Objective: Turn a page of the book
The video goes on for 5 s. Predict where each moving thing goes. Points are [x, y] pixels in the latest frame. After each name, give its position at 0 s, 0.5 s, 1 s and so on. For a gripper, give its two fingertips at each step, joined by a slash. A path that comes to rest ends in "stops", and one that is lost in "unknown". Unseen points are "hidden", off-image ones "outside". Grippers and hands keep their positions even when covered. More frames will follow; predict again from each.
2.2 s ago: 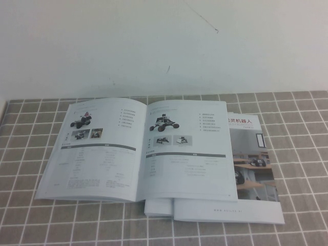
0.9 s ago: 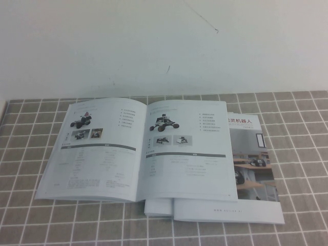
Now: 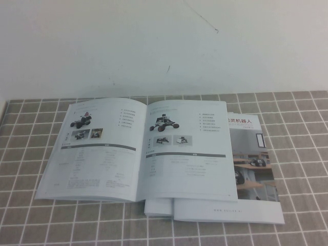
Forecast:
robot's left gripper: outside outside [45, 129]/[45, 129] [81, 134]/[81, 134] [93, 164]/[93, 164] [94, 170]/[94, 170] [99, 178]/[99, 178] [99, 178]/[99, 178] [100, 179]/[100, 179] stops
robot's right gripper: outside outside outside outside [272, 136]/[272, 136] [222, 164]/[234, 160] [220, 152]/[237, 149] [215, 159]/[232, 159] [194, 151]/[210, 153] [215, 154]/[232, 152] [218, 161]/[236, 158]

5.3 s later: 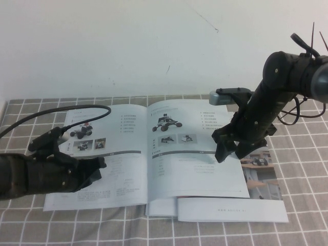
open book: [147, 154] [144, 152] [142, 150] [140, 146] [138, 143] [139, 141] [141, 143] [144, 148] [147, 153] [147, 153] [143, 151]
robot's right gripper: [218, 161]/[236, 158] [224, 164]/[242, 160] [210, 155]/[227, 153] [193, 137]/[209, 137] [190, 113]/[205, 113] [190, 115]/[206, 115] [203, 122]/[219, 119] [219, 116]/[236, 111] [217, 153]/[235, 150] [226, 157]/[244, 154] [211, 156]/[228, 155]

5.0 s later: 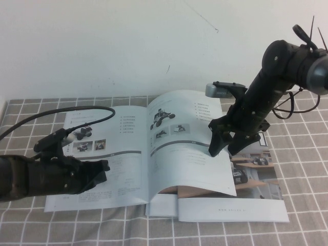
open book: [143, 151] [141, 144] [139, 142] [140, 145] [147, 150] [147, 153] [147, 153] [147, 153] [146, 152] [142, 150] [143, 143]
robot's right gripper: [211, 156]/[228, 155] [197, 127]/[213, 128] [192, 110]/[207, 111] [190, 104]/[205, 105] [224, 117]/[242, 113] [221, 155]/[239, 152] [219, 156]/[237, 154] [202, 156]/[218, 156] [223, 159]/[240, 156] [209, 152]/[225, 151] [202, 128]/[218, 127]

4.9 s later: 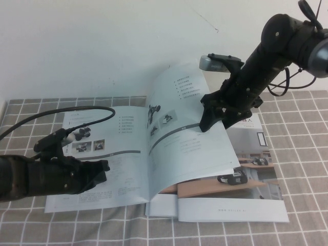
open book: [143, 144] [141, 141] [138, 141] [136, 142] [133, 144] [125, 145] [118, 146] [115, 147] [130, 150] [141, 153] [137, 152]
robot's left gripper: [109, 181]/[109, 181] [109, 181]/[109, 181] [109, 181]/[109, 181] [112, 178]/[112, 178] [138, 167]/[138, 167] [130, 167]/[130, 167] [136, 167]/[136, 167] [136, 167]/[136, 167] [129, 176]/[129, 176] stops
robot's right gripper: [202, 130]/[218, 129] [199, 118]/[215, 118] [194, 109]/[210, 111] [193, 104]/[210, 106] [195, 105]/[212, 106] [181, 100]/[197, 103] [161, 92]/[175, 97] [165, 93]/[178, 96] [205, 137]/[219, 135] [221, 147]/[236, 143] [209, 157]/[224, 156]

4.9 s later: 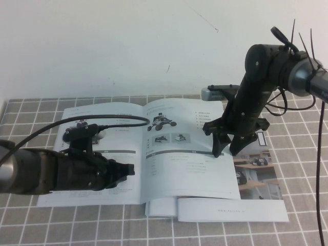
open book: [140, 153] [125, 151] [108, 150] [102, 147] [102, 145] [103, 144] [104, 144] [105, 148] [105, 148] [103, 145] [101, 143]
robot's left gripper: [129, 178]/[129, 178] [129, 178]/[129, 178] [102, 165]/[102, 165] [104, 165]/[104, 165] [105, 165]/[105, 165] [112, 161]/[112, 161] [114, 169]/[114, 169] [149, 187]/[149, 187] [133, 155]/[133, 155] [91, 155]/[91, 155] [97, 178]/[97, 178]
robot's right gripper: [214, 157]/[230, 155] [194, 148]/[208, 149] [185, 144]/[199, 147] [167, 130]/[180, 135] [138, 105]/[148, 114] [135, 102]/[144, 111] [134, 100]/[143, 109] [121, 97]/[130, 106] [118, 89]/[125, 98] [149, 120]/[158, 120] [171, 171]/[171, 171]

